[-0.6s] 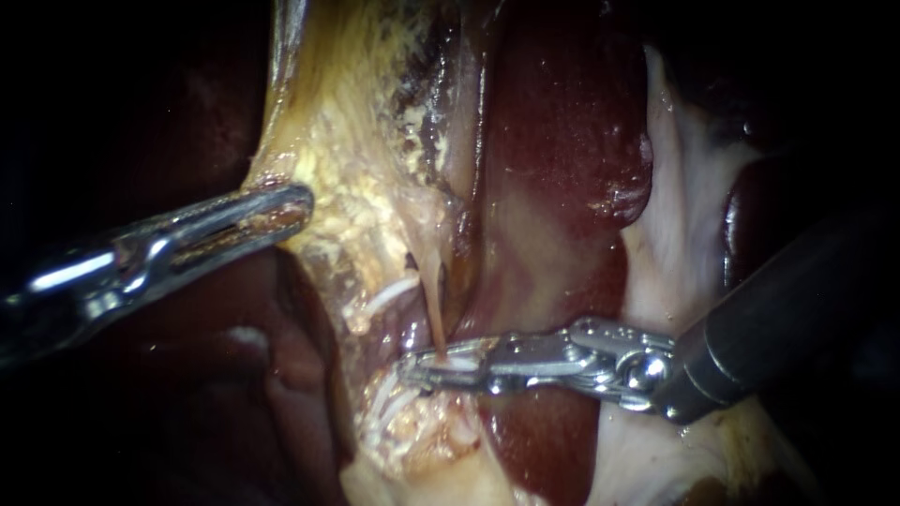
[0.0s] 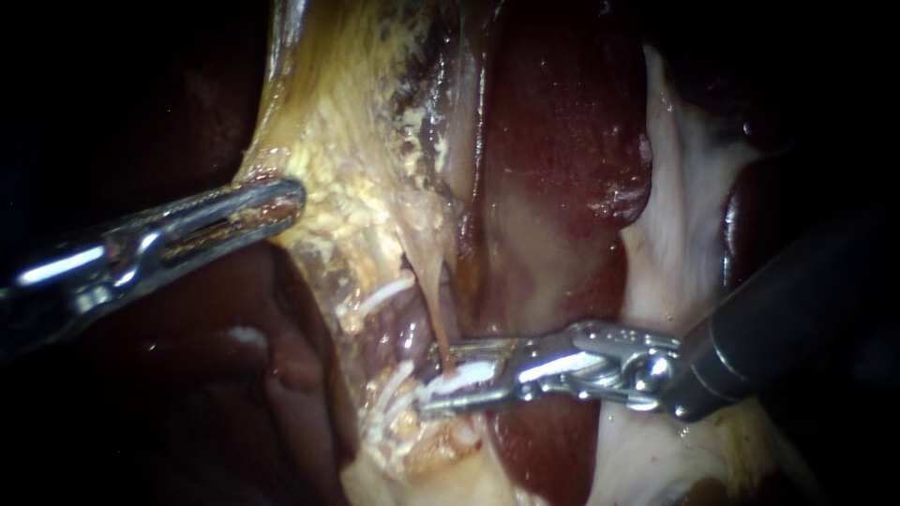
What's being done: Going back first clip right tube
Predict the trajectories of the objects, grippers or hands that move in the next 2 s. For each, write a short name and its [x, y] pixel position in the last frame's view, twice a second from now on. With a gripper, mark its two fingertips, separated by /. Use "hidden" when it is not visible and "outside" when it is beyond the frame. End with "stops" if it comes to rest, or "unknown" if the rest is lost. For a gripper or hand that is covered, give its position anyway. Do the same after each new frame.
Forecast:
yellowish gallbladder tissue with ducts: [370, 179] [370, 179] [371, 179] [387, 181] [423, 184]
left gripper: [301, 188]/[298, 211] [300, 188]/[298, 211] [302, 189]/[299, 211] [336, 191]/[333, 212] [412, 194]/[411, 212]
right gripper: [426, 351]/[420, 409] [479, 315]/[476, 397] [527, 261]/[528, 356] [546, 236]/[546, 336] [548, 239]/[548, 339]

